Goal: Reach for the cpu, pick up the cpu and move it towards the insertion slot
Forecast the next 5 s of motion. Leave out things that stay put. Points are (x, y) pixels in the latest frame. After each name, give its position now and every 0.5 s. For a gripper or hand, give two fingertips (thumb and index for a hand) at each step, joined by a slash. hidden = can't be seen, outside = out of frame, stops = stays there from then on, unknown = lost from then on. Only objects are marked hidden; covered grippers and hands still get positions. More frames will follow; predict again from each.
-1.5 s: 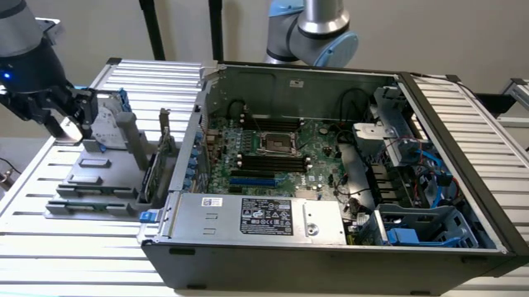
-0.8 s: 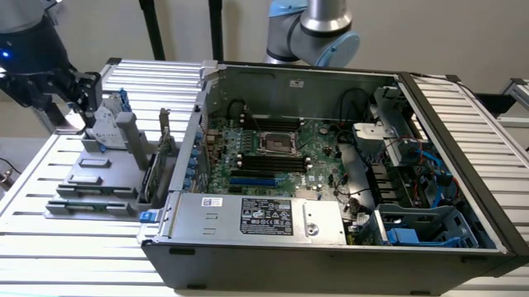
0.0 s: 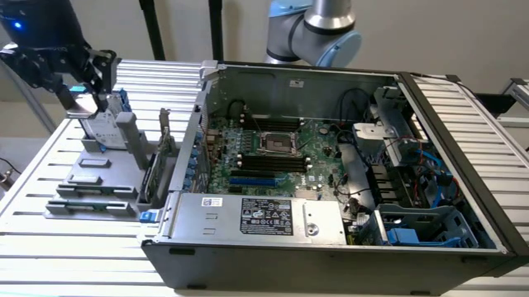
square silver CPU chip: (83, 107) (96, 104) (109, 100) (122, 97) (137, 96) (154, 96) (170, 96) (185, 96) (199, 95) (213, 94) (229, 95)
black two-finger gripper: (72, 108)/(103, 109) (84, 104)/(115, 105) (96, 99)/(128, 102) (107, 95)/(141, 98) (122, 95)/(156, 98) (140, 95)/(173, 98) (155, 95)/(188, 98) (170, 95)/(203, 98) (183, 96)/(216, 99) (197, 96)/(229, 100) (213, 97)/(245, 100)

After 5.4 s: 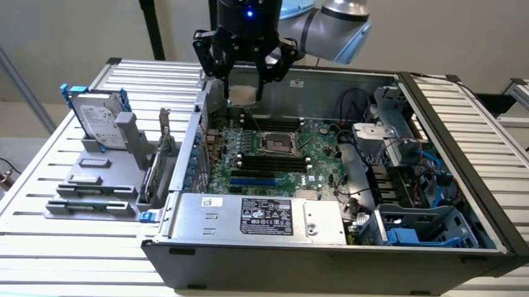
square silver CPU chip: (242, 96) (255, 95) (265, 93) (271, 91) (277, 89) (283, 87) (286, 85) stops
black two-finger gripper: (226, 97)/(259, 100) (239, 96)/(271, 99) (250, 95)/(281, 97) (256, 93)/(286, 95) (263, 90)/(292, 92) (269, 88)/(297, 90) (273, 87)/(300, 89) stops

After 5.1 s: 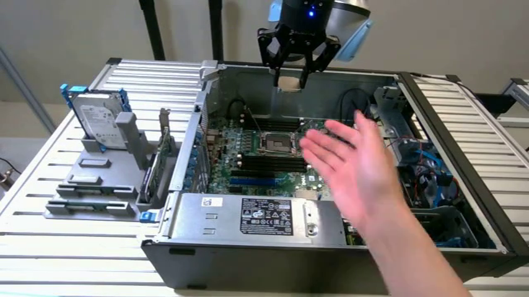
black two-finger gripper: (275, 86)/(302, 87) (274, 85)/(303, 87) (273, 84)/(305, 87) (273, 84)/(306, 87) (273, 80)/(306, 83) (273, 76)/(307, 78) (273, 71)/(308, 74) (274, 66)/(309, 69) (275, 58)/(310, 61) (275, 49)/(312, 53) (276, 41)/(313, 45)
human hand on the right: (358, 112)/(326, 123) (343, 95)/(313, 103) (329, 126)/(298, 136) (317, 229)/(281, 248) outside outside outside outside outside outside outside

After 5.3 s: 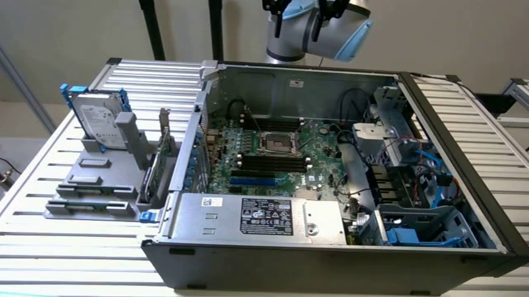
black two-finger gripper: (277, 36)/(314, 40) (267, 37)/(305, 41) (258, 37)/(297, 41) (248, 38)/(288, 41) (217, 49)/(256, 52) (170, 67)/(210, 70) (126, 85)/(165, 88) (102, 96)/(137, 98) (92, 102)/(121, 104) (81, 108)/(105, 109) (71, 114)/(89, 115)

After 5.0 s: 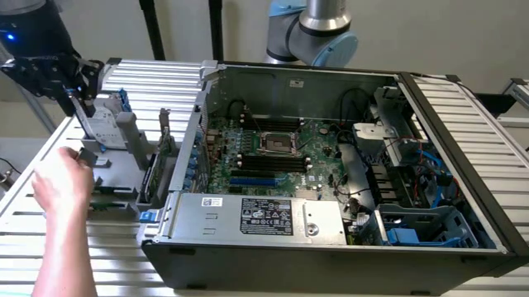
square silver CPU chip: (86, 158) (88, 165) (88, 169) stops
black two-finger gripper: (71, 114)/(89, 115) (76, 114)/(85, 115) (79, 115)/(83, 115) (79, 115)/(83, 115) (79, 115)/(83, 115) (79, 116)/(83, 115) (73, 117)/(77, 116) (68, 118)/(72, 118) (63, 120)/(67, 119) (58, 121)/(62, 120) (55, 122)/(64, 121)
human hand on the left: (86, 163)/(75, 153) (94, 162)/(80, 154) (98, 162)/(83, 154) outside outside outside outside outside outside outside outside

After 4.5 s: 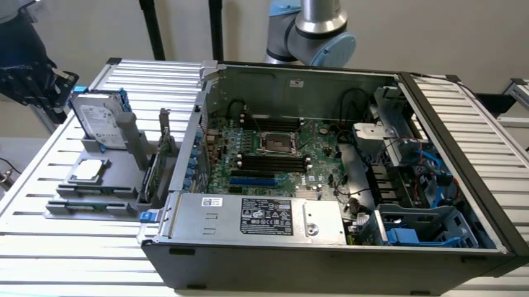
black two-finger gripper: (58, 121)/(62, 120) (55, 122)/(64, 121) (53, 123)/(67, 122) (51, 124)/(71, 124) (48, 125)/(74, 125) (46, 127)/(78, 127) (44, 128)/(82, 129) (46, 132)/(84, 133) (48, 135)/(86, 137) (51, 139)/(88, 140) (53, 143)/(90, 144)

